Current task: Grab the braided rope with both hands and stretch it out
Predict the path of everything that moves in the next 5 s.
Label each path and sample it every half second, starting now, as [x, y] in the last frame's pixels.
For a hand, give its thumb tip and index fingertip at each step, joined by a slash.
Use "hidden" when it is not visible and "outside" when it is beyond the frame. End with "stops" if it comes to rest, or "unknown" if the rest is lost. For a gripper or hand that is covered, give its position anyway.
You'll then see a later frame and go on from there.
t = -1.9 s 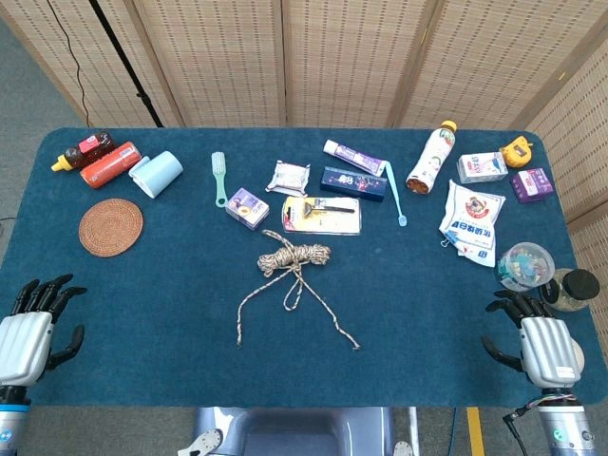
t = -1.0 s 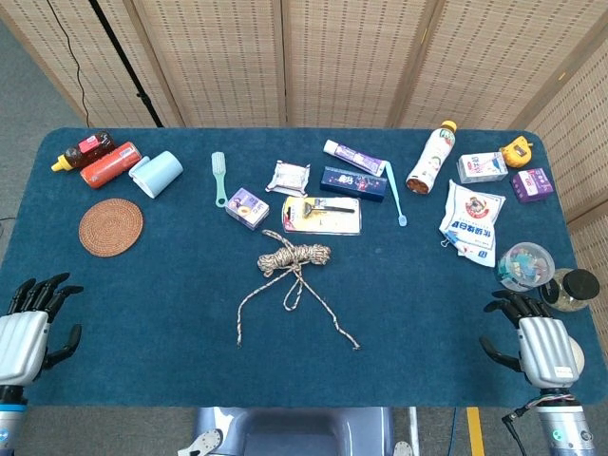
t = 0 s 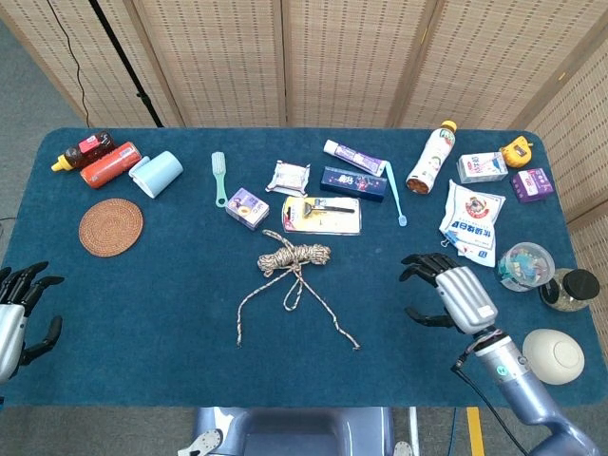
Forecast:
left robot hand: [58, 317]/[63, 279] [58, 311]/[63, 274] [52, 308]/[56, 272] [43, 310]/[47, 274] [40, 312]/[43, 276] [42, 313]/[46, 276] [45, 313]/[49, 276] [47, 312]/[51, 276] [49, 311]/[53, 276] [47, 311]/[52, 276] [44, 311]/[48, 276]
right robot hand: [407, 310]/[400, 279] [364, 314]/[352, 281] [337, 314]/[324, 282] [326, 312]/[314, 283] [325, 309]/[315, 282] [338, 300]/[329, 275] [352, 286]/[343, 263] [357, 281]/[350, 262] [357, 282]/[351, 269] stops

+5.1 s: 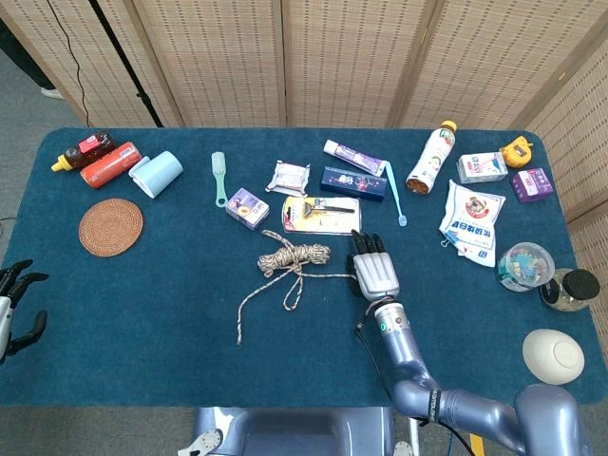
left robot hand: [44, 311]/[47, 276] [45, 312]/[48, 276] [47, 312]/[51, 276] [63, 309]/[70, 275] [113, 310]/[130, 285] [165, 313]/[187, 295] [193, 310]/[216, 295] [211, 314]/[233, 299] [228, 316]/[245, 304] [242, 313]/[253, 305] [253, 309]/[259, 306]
right robot hand: [353, 280]/[351, 273] [353, 280]/[351, 273] [352, 281]/[350, 274] [352, 283]/[349, 275] [354, 287]/[351, 279] [356, 290]/[354, 282] [357, 290]/[354, 282] [360, 288]/[358, 281] stops

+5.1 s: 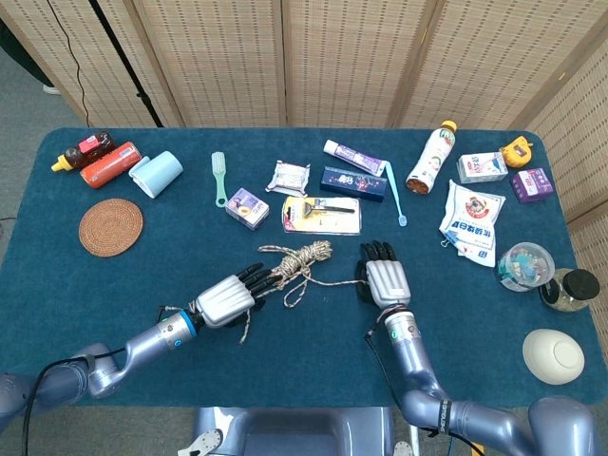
left robot hand: [255, 308]/[260, 306] [257, 307]/[261, 305] [257, 308]/[262, 306] [257, 309]/[261, 307] [254, 308]/[258, 306] [250, 306]/[255, 303] [248, 303]/[253, 300] [245, 301]/[250, 298] [231, 295]/[237, 291] [200, 284]/[205, 277] [169, 272]/[173, 264]
right robot hand: [362, 286]/[359, 278] [360, 286]/[358, 278] [361, 286]/[359, 278] [361, 286]/[359, 278] [360, 286]/[358, 278] [359, 286]/[357, 278] [358, 286]/[356, 279] [358, 287]/[356, 279] [362, 284]/[360, 276] [373, 278]/[371, 270] [388, 270]/[386, 263]

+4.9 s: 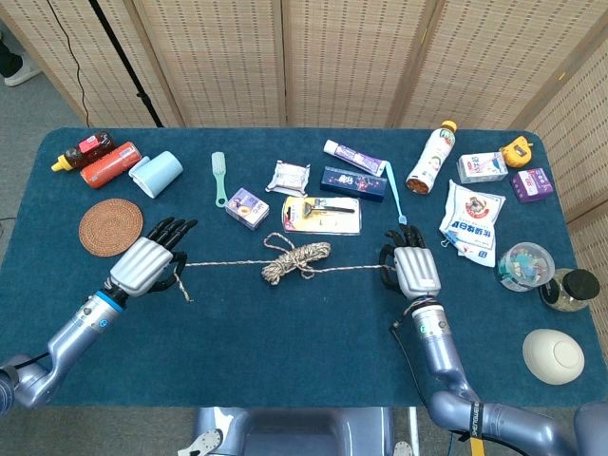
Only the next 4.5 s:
braided rope bundle: [294, 261] [291, 256] [291, 257] [289, 257] [272, 237] stops
left robot hand: [176, 275]/[181, 266] [142, 264]/[145, 256] [114, 258]/[118, 250] [82, 255]/[85, 246] [51, 254]/[54, 245] [75, 253]/[78, 244] [146, 258]/[151, 246] [155, 273]/[178, 210] [101, 309]/[106, 241] [48, 346]/[35, 273]
right robot hand: [385, 272]/[383, 264] [399, 265]/[398, 257] [414, 262]/[413, 255] [437, 260]/[436, 253] [458, 261]/[458, 254] [441, 264]/[441, 256] [392, 265]/[386, 245] [399, 275]/[398, 218] [446, 289]/[447, 240] [492, 303]/[496, 262]

